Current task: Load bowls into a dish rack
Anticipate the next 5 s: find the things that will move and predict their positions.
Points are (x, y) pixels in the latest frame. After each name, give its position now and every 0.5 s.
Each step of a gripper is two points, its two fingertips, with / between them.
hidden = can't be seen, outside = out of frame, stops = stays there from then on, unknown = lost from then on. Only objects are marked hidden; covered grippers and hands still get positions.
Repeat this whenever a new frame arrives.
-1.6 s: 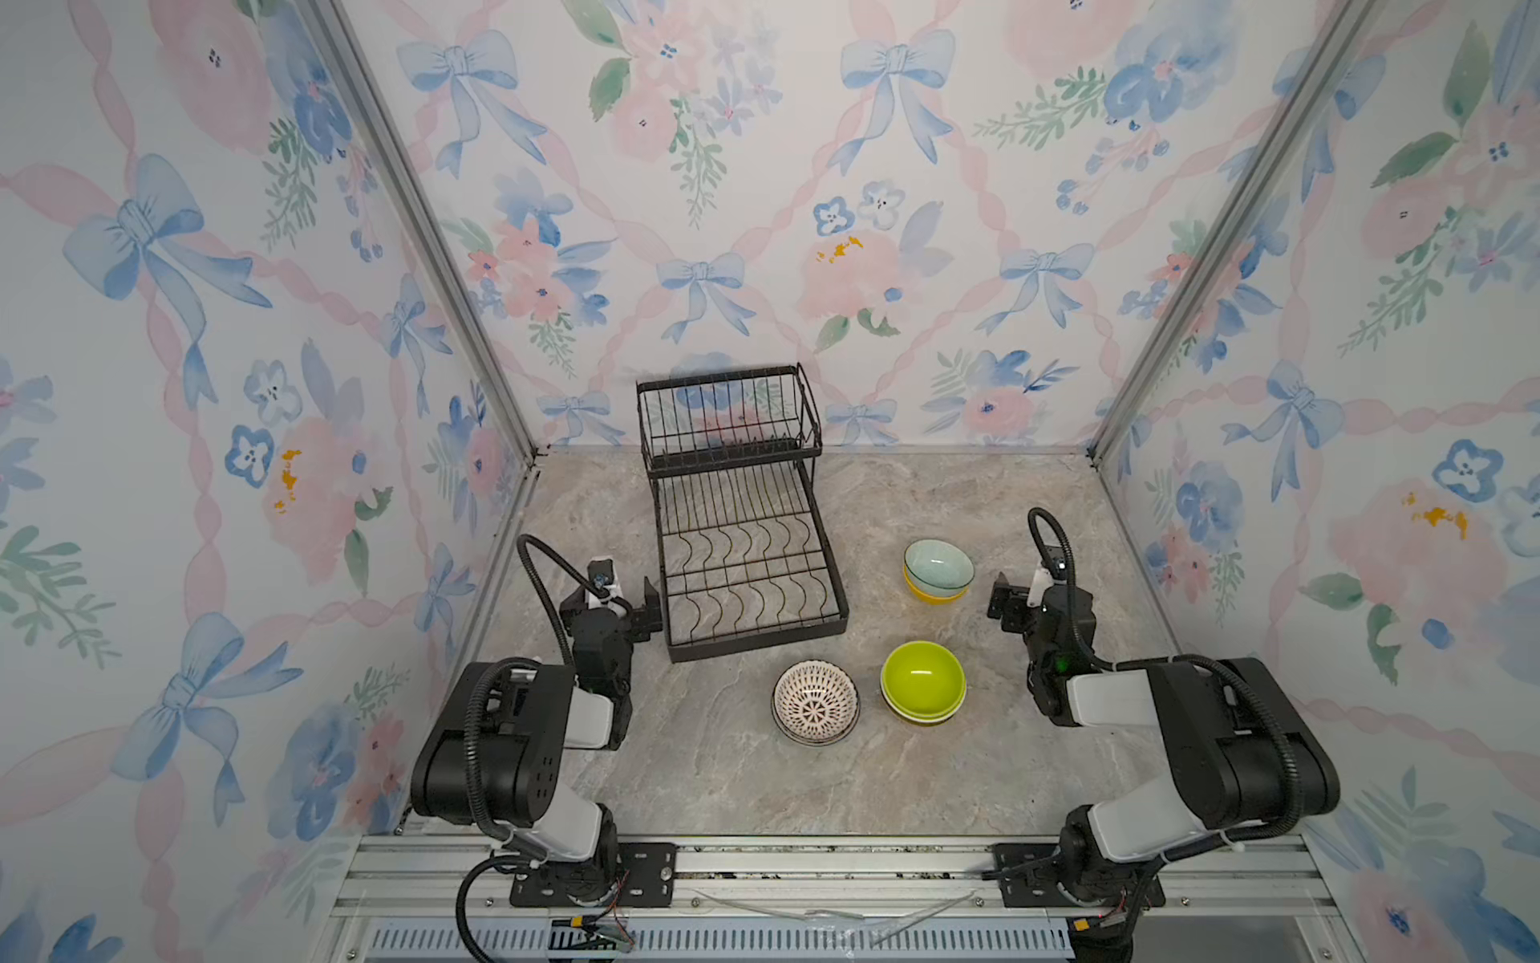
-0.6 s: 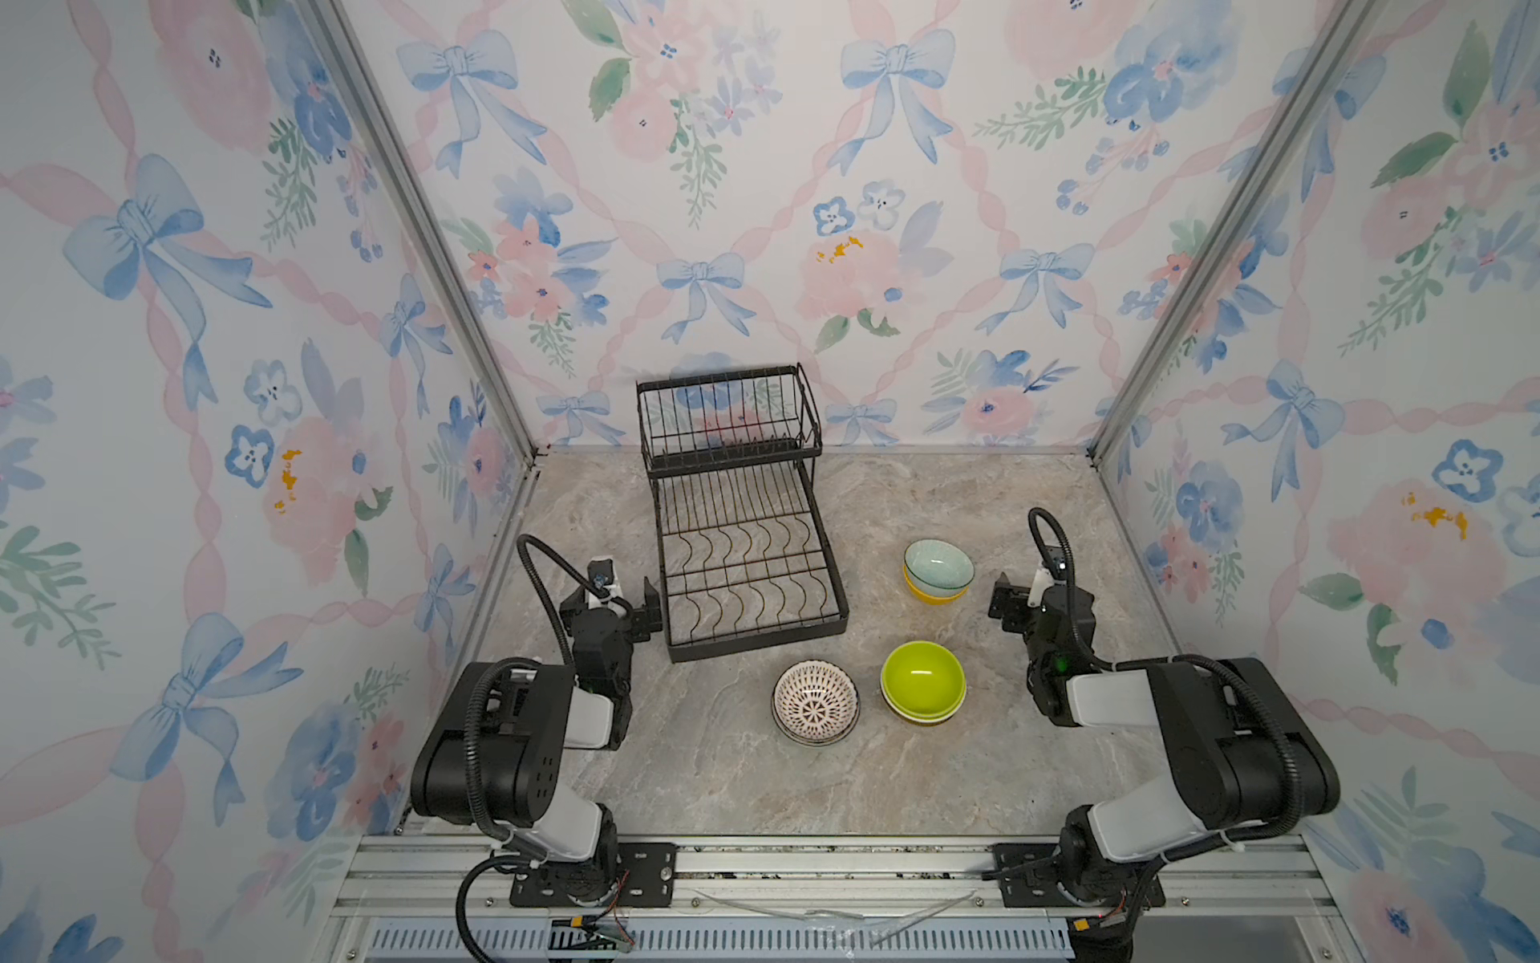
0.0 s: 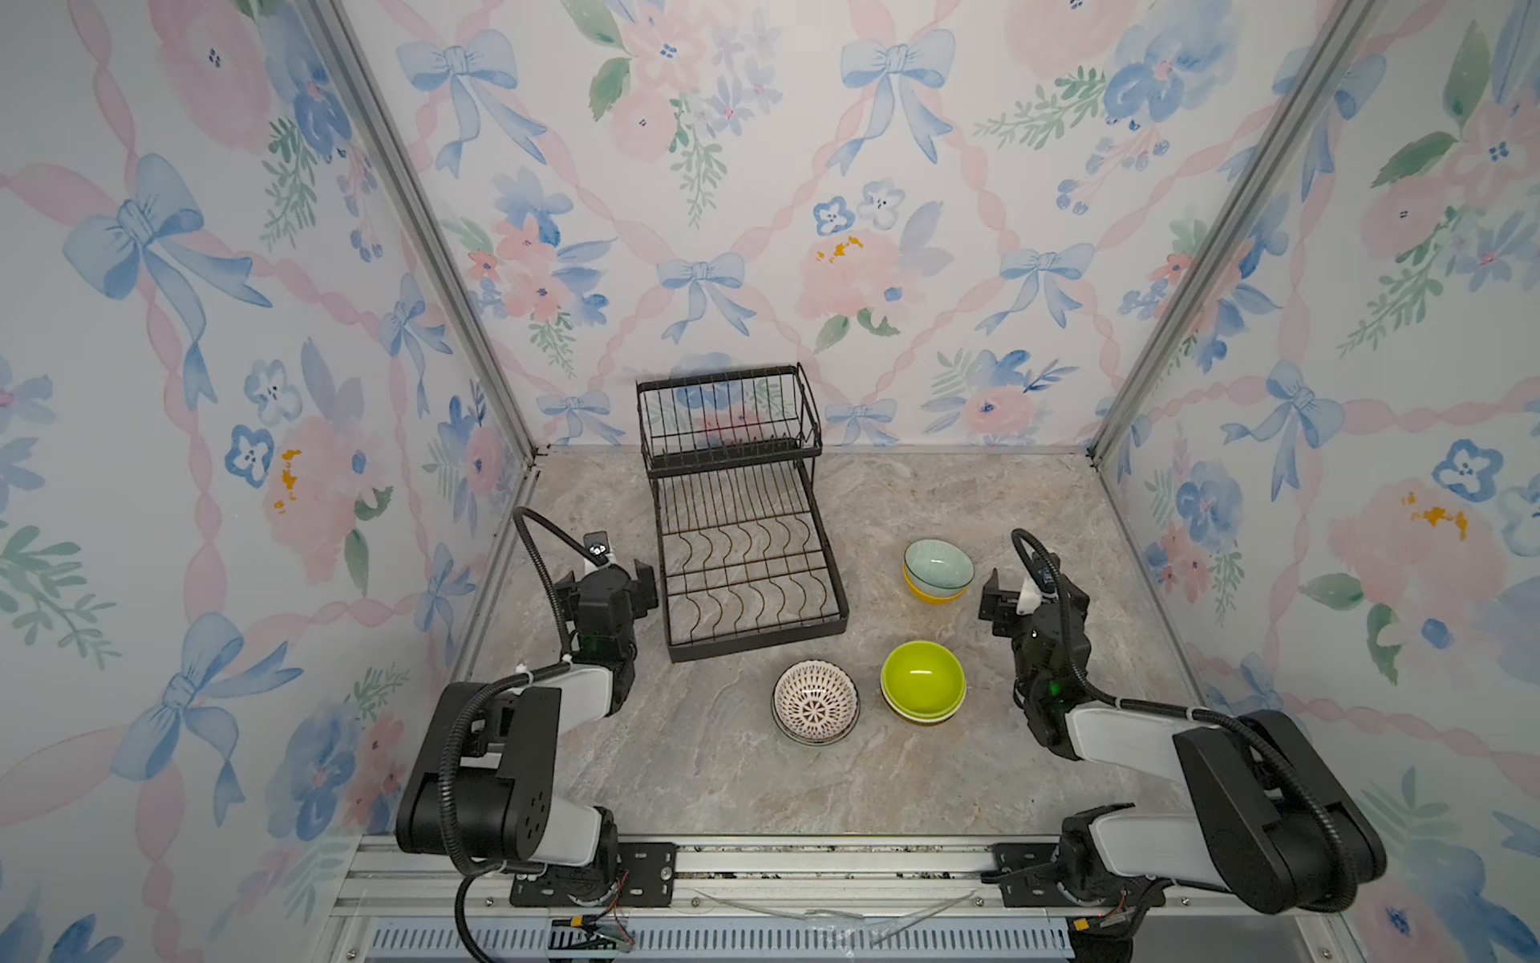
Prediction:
robot's left gripper: (575, 574)/(636, 563) (607, 558)/(665, 542) (689, 559)/(740, 551) (762, 591)/(818, 608) (794, 646)/(847, 674) (837, 687)/(879, 718) (836, 696)/(868, 719) (845, 703)/(863, 715) (846, 701)/(855, 707) stops
robot's right gripper: (997, 572)/(1061, 578) (1021, 539)/(1092, 551) (976, 537)/(1040, 539) (918, 588)/(967, 581) (903, 660)/(945, 647) (915, 706)/(957, 690) stops

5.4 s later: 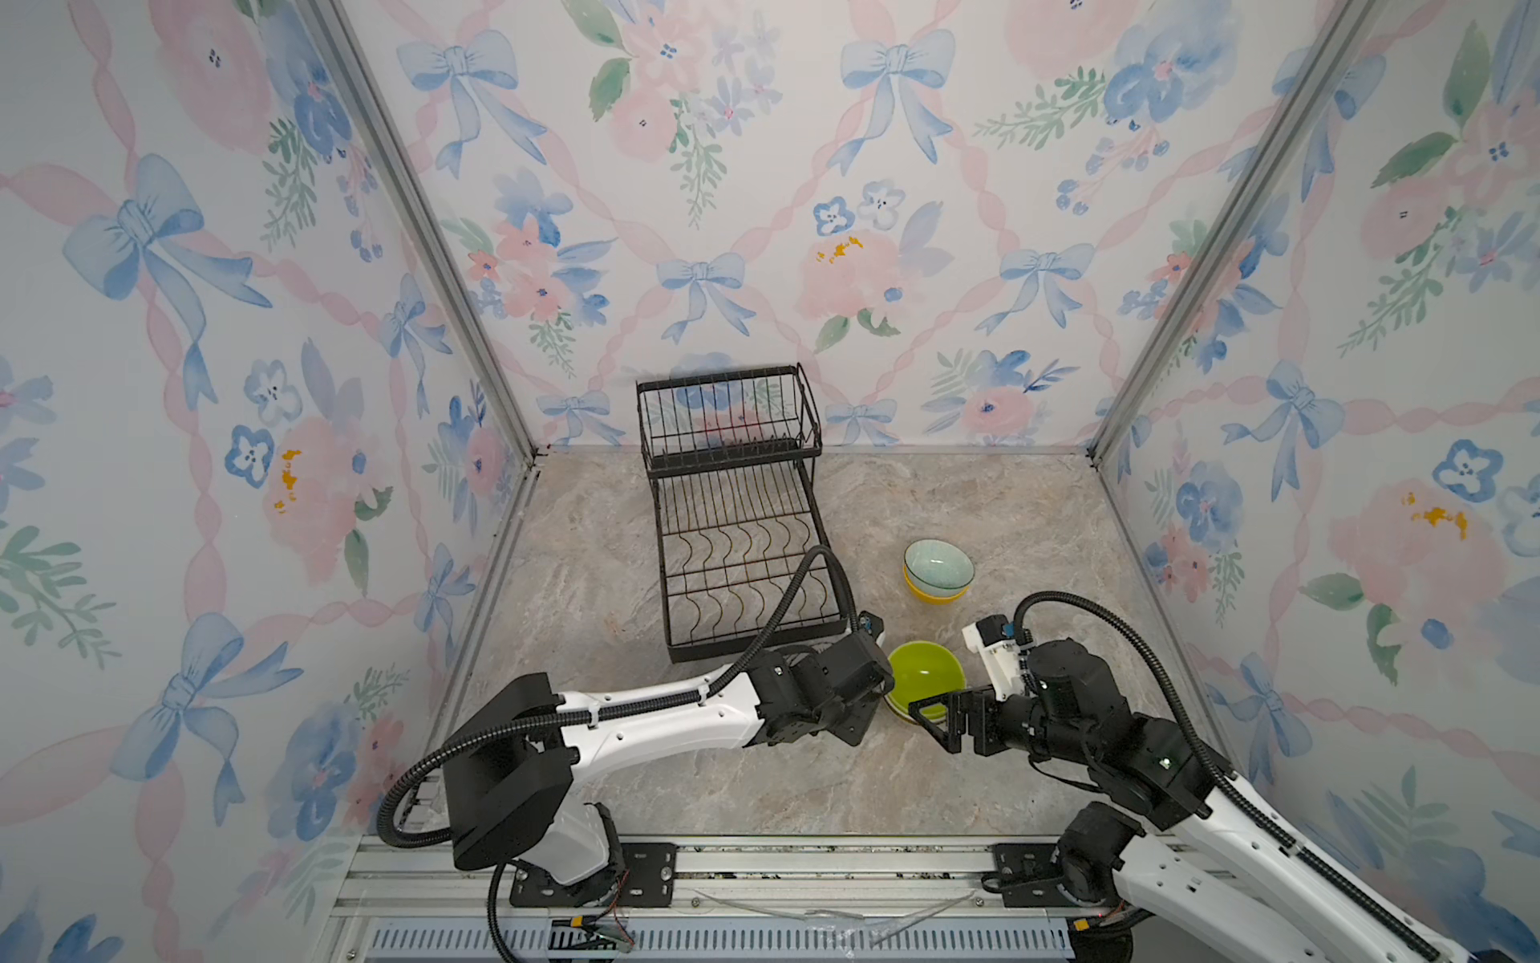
white bowl with brown lattice pattern: hidden hidden (813, 624) (808, 587) (804, 551) (803, 537) (801, 526) stops
robot's left gripper: (854, 698)/(859, 701) (855, 683)/(860, 686) (834, 620)/(838, 622) (799, 566)/(802, 567) (804, 547)/(807, 547) (803, 533)/(805, 532) (803, 523)/(804, 521) stops
robot's right gripper: (909, 710)/(952, 701) (902, 702)/(945, 694) (883, 647)/(928, 637) (857, 616)/(906, 606) (846, 600)/(896, 591) stops

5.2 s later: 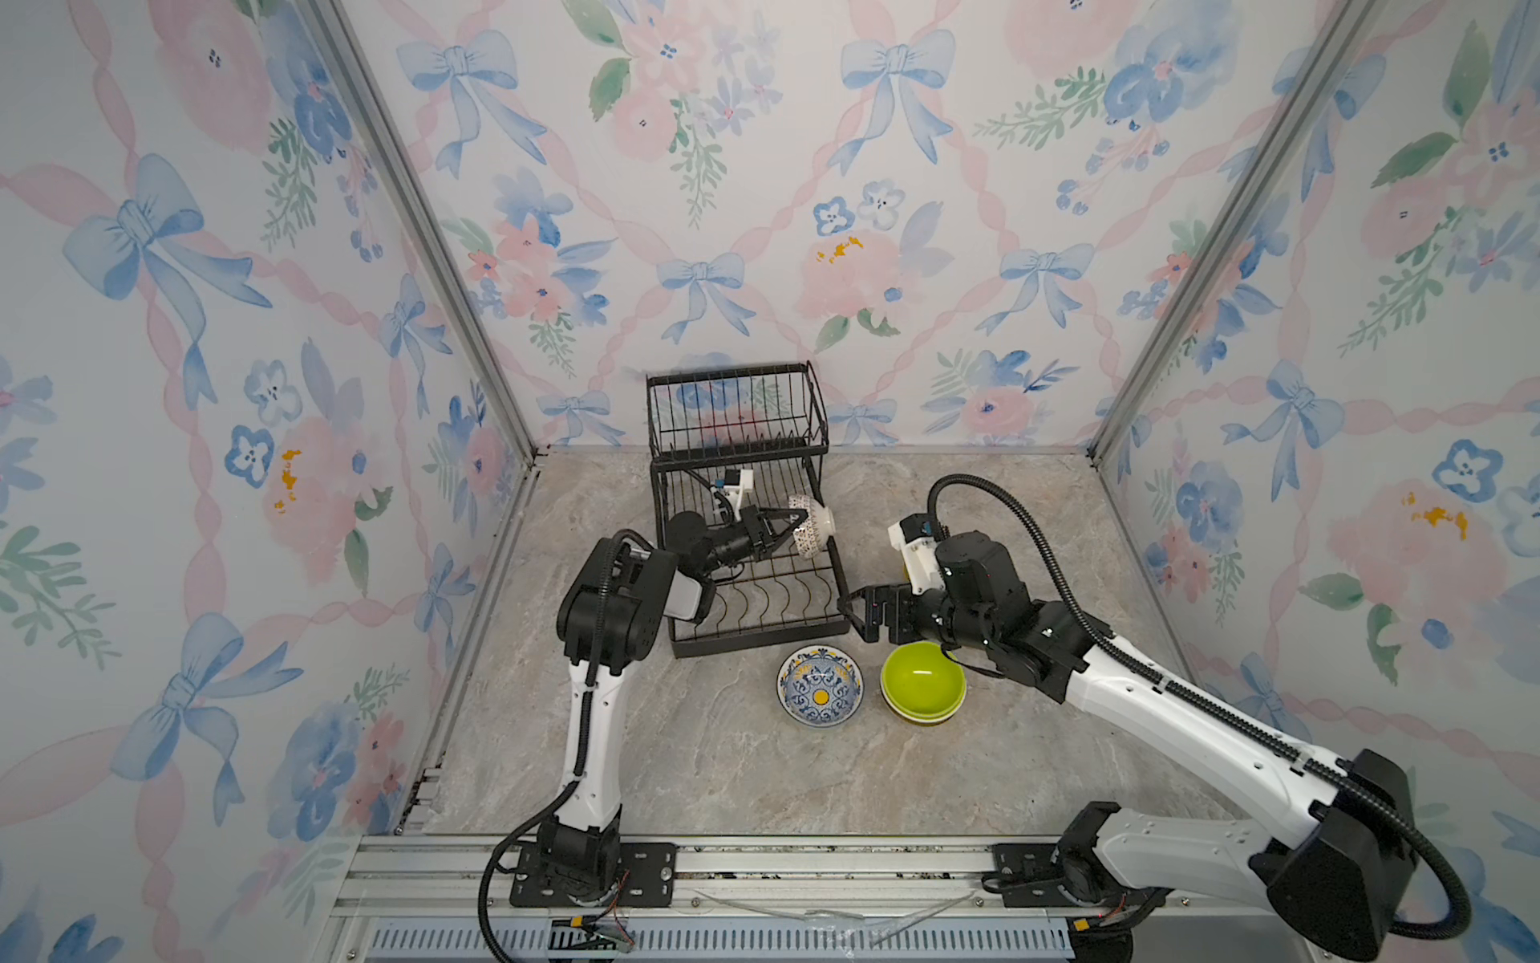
robot's left gripper: (808, 520)/(808, 518) (803, 517)/(804, 515) (799, 518)/(799, 516) (797, 520)/(798, 518) (797, 514)/(797, 512) (779, 510)/(780, 508) (779, 509)/(779, 508) (790, 506)/(790, 504) stops

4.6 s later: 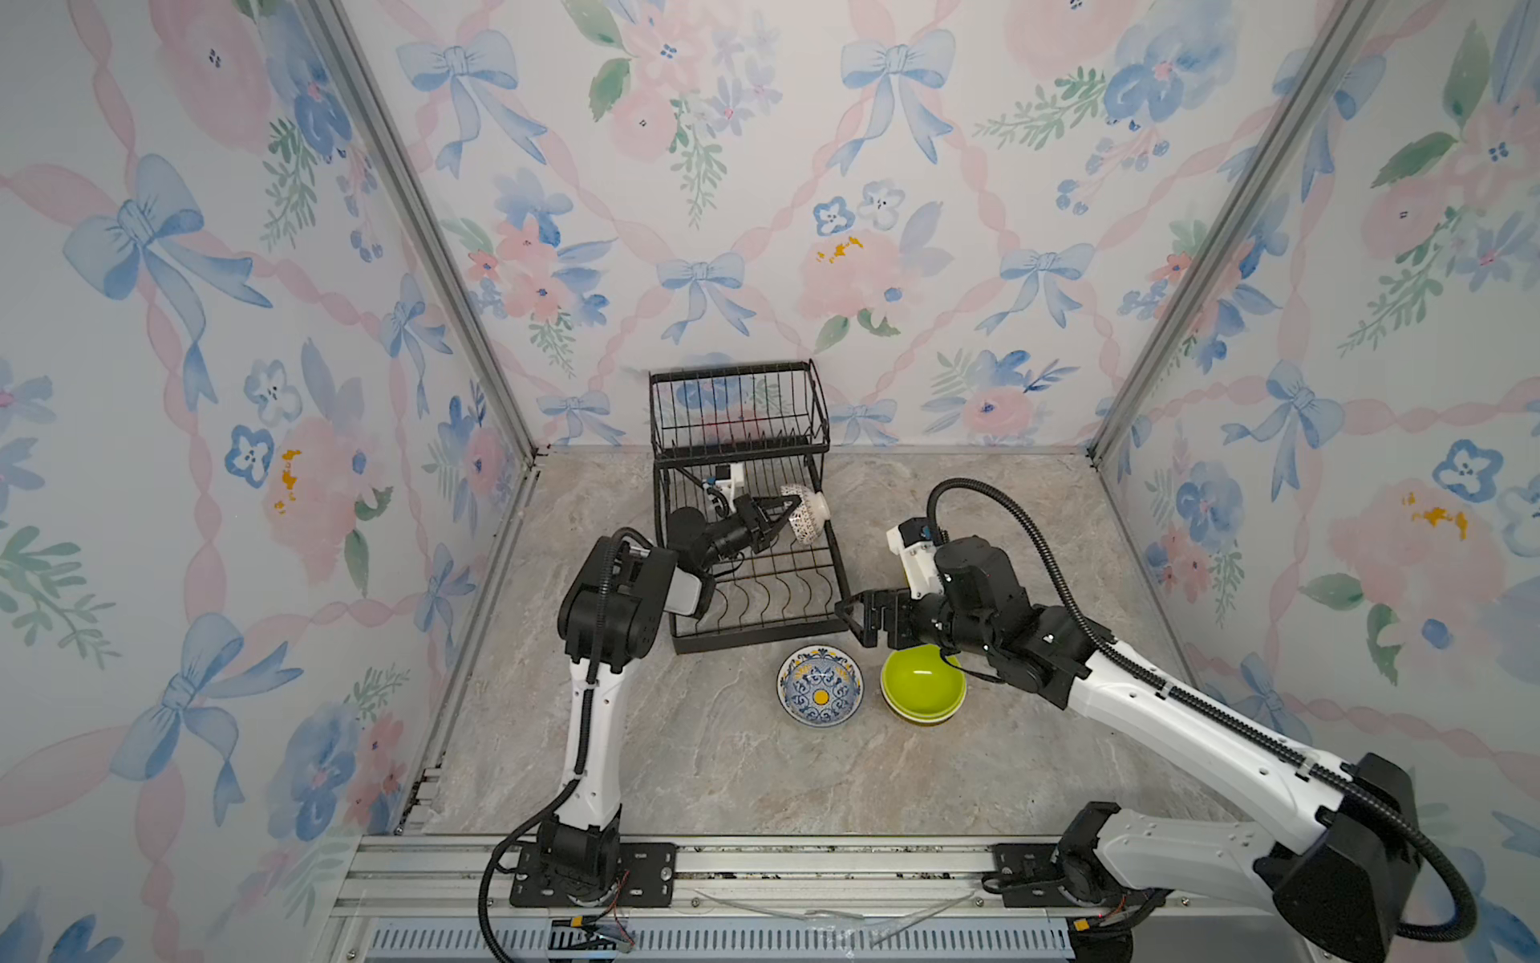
robot's left gripper: (801, 505)/(801, 503) (800, 506)/(800, 504) (798, 508)/(798, 506) (797, 504)/(797, 502) (789, 507)/(789, 505) (783, 507)/(783, 505) (780, 510)/(780, 508) (781, 523)/(785, 510) (771, 539)/(783, 508) (757, 529)/(774, 499) (755, 550)/(789, 529)

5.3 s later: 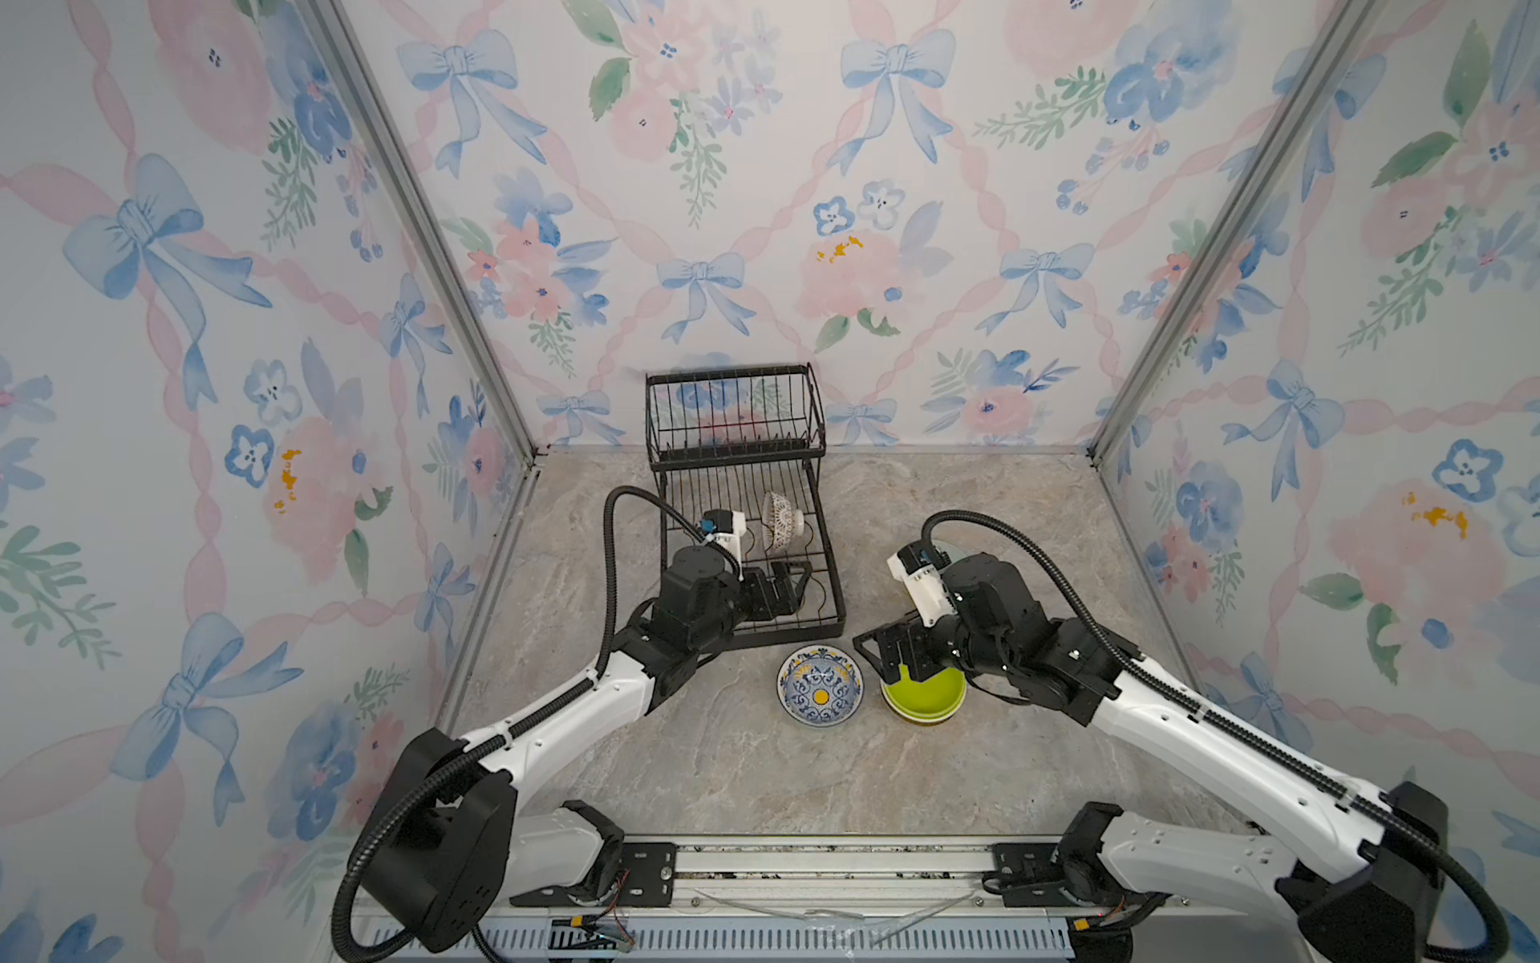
robot's left gripper: (761, 573)/(809, 568) (806, 629)/(859, 650) (831, 677)/(873, 701) (838, 690)/(872, 711) (848, 691)/(865, 702) (850, 686)/(857, 690) (844, 679)/(848, 682) (866, 686)/(869, 688) (853, 682)/(856, 684) stops
robot's right gripper: (856, 644)/(905, 620) (901, 678)/(950, 664) (922, 711)/(972, 706) stops

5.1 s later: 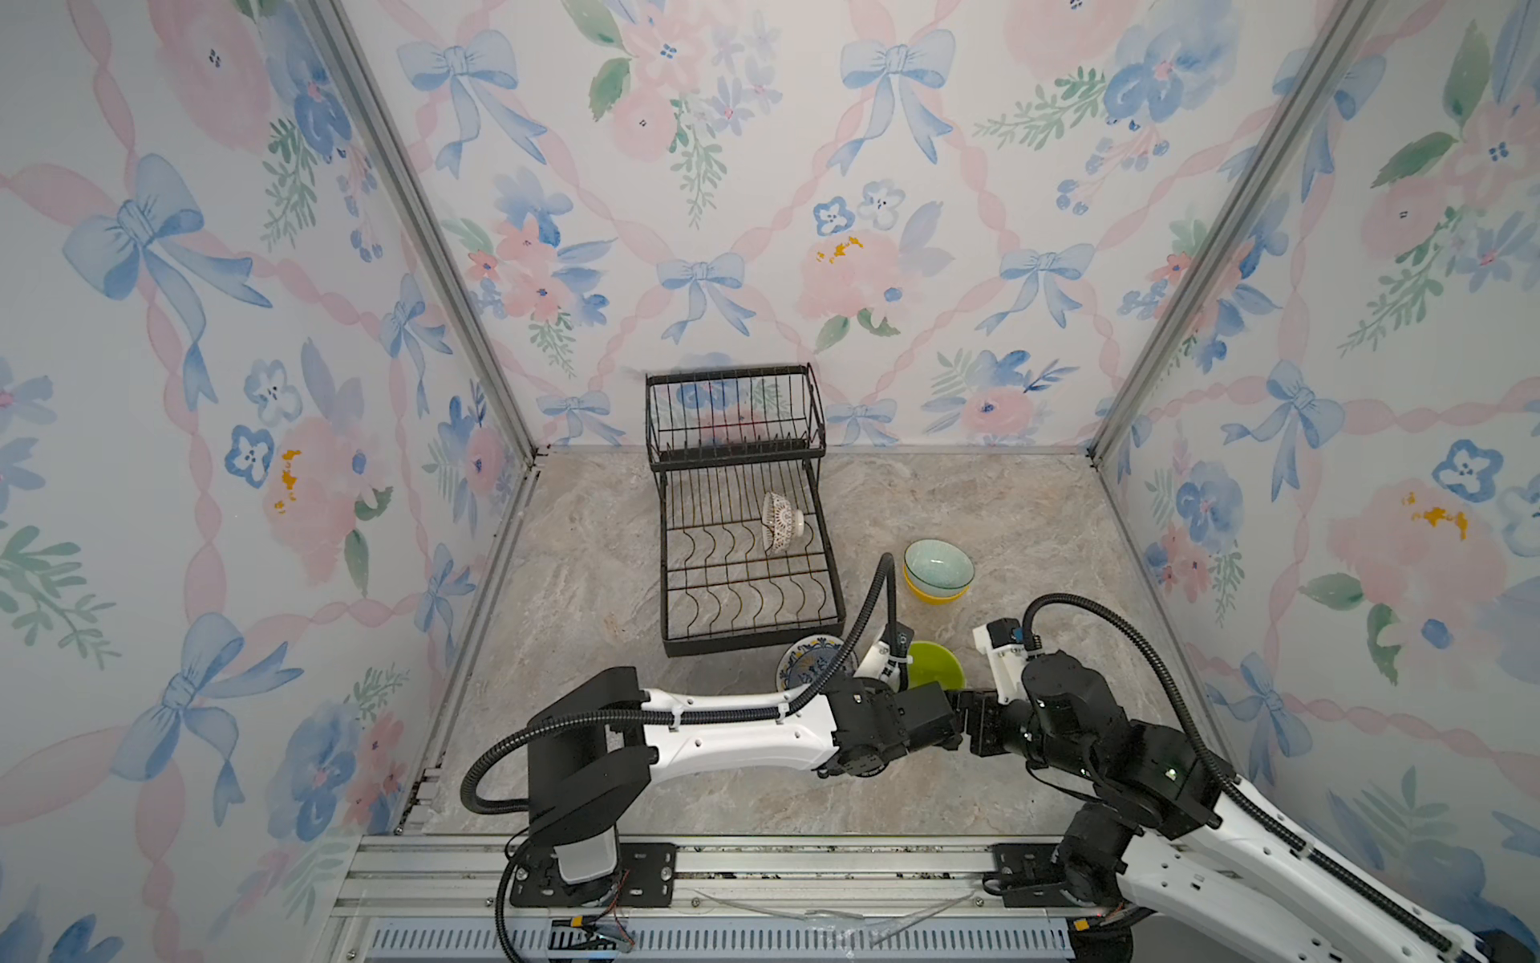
blue and yellow patterned bowl: (818, 677) hidden hidden (785, 593) (754, 562) (749, 549) (751, 535) (753, 522) stops
robot's left gripper: (853, 681)/(856, 683) (864, 677)/(867, 678) (835, 638)/(839, 639) (785, 588)/(788, 588) (737, 544)/(739, 544) (733, 532)/(734, 531) (735, 510)/(735, 509) (738, 511)/(739, 509) (738, 515)/(740, 512) (732, 505)/(738, 496) (727, 532)/(749, 518)
robot's right gripper: (913, 704)/(961, 701) (904, 699)/(954, 695) (886, 666)/(937, 657) (845, 631)/(895, 620) (811, 607)/(860, 594) (800, 597)/(849, 585) (799, 598)/(848, 586) (798, 601)/(847, 588) stops

